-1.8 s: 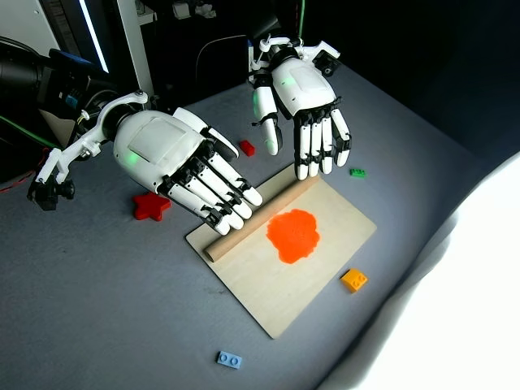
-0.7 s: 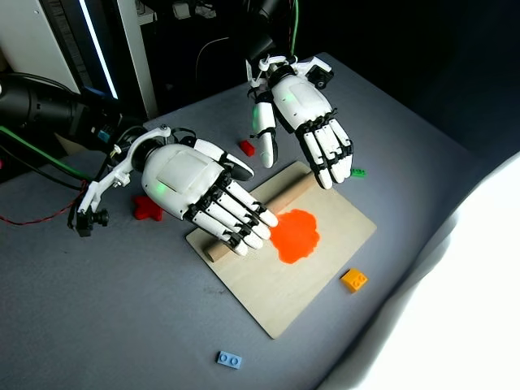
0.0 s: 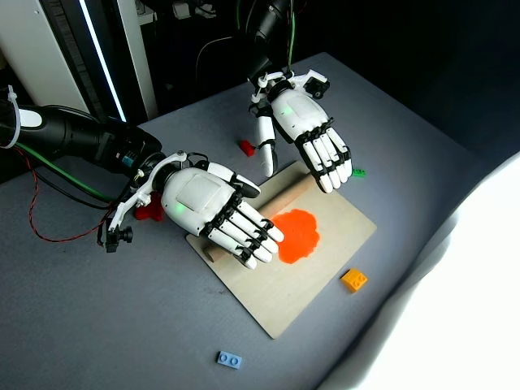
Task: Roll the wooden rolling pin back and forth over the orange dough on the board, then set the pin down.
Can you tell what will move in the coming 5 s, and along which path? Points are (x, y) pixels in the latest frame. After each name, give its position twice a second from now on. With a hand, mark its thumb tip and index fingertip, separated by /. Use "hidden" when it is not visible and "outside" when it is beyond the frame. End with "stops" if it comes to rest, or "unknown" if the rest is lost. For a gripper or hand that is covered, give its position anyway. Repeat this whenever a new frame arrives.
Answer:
wooden rolling pin: (262, 215) (262, 215) (262, 215) (262, 215) (264, 216) (266, 217) (268, 219) (271, 221) (274, 223) (278, 227) (283, 231)
left robot hand: (258, 193)/(281, 239) (256, 198)/(282, 239) (255, 202)/(283, 240) (253, 206)/(283, 241) (251, 207)/(281, 241) (251, 208)/(281, 242) (254, 211)/(283, 246) (258, 215)/(287, 250) (259, 220)/(287, 257) (262, 225)/(289, 265) (269, 229)/(296, 270)
right robot hand: (269, 175)/(328, 191) (271, 180)/(326, 195) (272, 186)/(325, 200) (274, 191)/(324, 204) (275, 193)/(324, 207) (275, 196)/(323, 210) (276, 199)/(324, 214) (276, 203)/(325, 219) (275, 208)/(326, 225) (282, 211)/(331, 227) (284, 215)/(333, 232)

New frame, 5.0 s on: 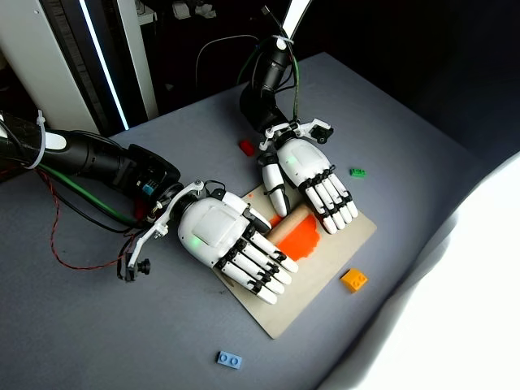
wooden rolling pin: (283, 231) (287, 234) (290, 237) (295, 245) (302, 255) (310, 263) stops
left robot hand: (269, 229)/(296, 270) (272, 234)/(300, 276) (274, 238)/(303, 280) (277, 244)/(306, 288) (279, 249)/(308, 294) (281, 253)/(311, 299) (282, 256)/(311, 302) stops
right robot hand: (284, 215)/(333, 232) (286, 220)/(337, 237) (289, 224)/(341, 241) (293, 228)/(345, 246) (297, 233)/(349, 252) (298, 237)/(351, 256) (298, 237)/(351, 257) (299, 238)/(352, 258) (300, 239)/(354, 259) (302, 241)/(355, 262) (305, 245)/(360, 266)

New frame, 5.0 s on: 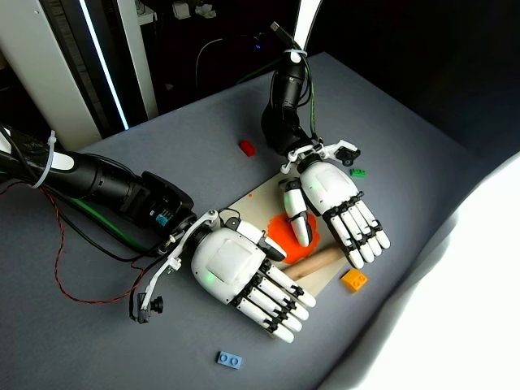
wooden rolling pin: (312, 264) (312, 264) (312, 264) (312, 264) (311, 263) (308, 261) (305, 257) (303, 253) (299, 249) (296, 246) (295, 244)
left robot hand: (284, 258)/(314, 305) (284, 258)/(313, 304) (284, 256)/(313, 302) (285, 254)/(312, 300) (285, 254)/(308, 299) (283, 251)/(306, 295) (281, 246)/(304, 290) (278, 242)/(302, 284) (275, 237)/(299, 279) (273, 234)/(297, 275) (272, 232)/(297, 273)
right robot hand: (305, 245)/(360, 266) (310, 247)/(364, 269) (311, 250)/(364, 274) (312, 251)/(362, 277) (313, 250)/(359, 276) (313, 246)/(358, 271) (310, 243)/(354, 268) (307, 239)/(349, 264) (304, 235)/(346, 260) (302, 233)/(344, 257) (302, 231)/(345, 256)

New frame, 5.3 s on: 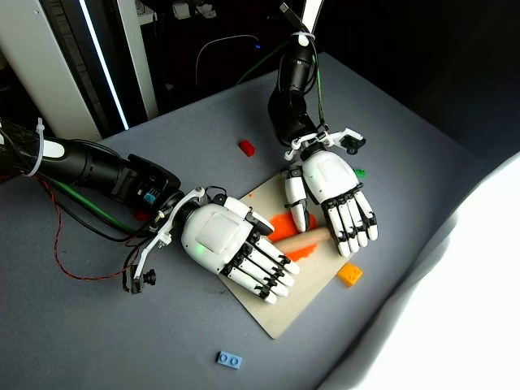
wooden rolling pin: (295, 243) (294, 241) (293, 240) (290, 237) (288, 234) (285, 231) (279, 223) (276, 220) (273, 216) (270, 214) (269, 213)
left robot hand: (272, 232)/(297, 271) (271, 232)/(296, 271) (271, 232)/(296, 271) (271, 231)/(296, 270) (270, 228)/(296, 266) (268, 223)/(294, 260) (265, 217)/(291, 254) (260, 215)/(286, 252) (256, 214)/(281, 250) stops
right robot hand: (302, 230)/(346, 255) (305, 227)/(347, 251) (304, 224)/(345, 248) (299, 218)/(340, 241) (297, 212)/(337, 235) (297, 207)/(338, 231) (291, 203)/(330, 227) (289, 199)/(328, 223) (288, 194)/(326, 218) (285, 190)/(323, 214) (284, 188)/(321, 211)

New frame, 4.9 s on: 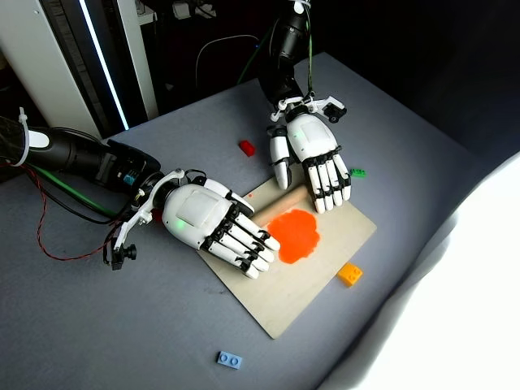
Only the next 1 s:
left robot hand: (252, 212)/(278, 248) (261, 214)/(291, 253) (270, 217)/(304, 258)

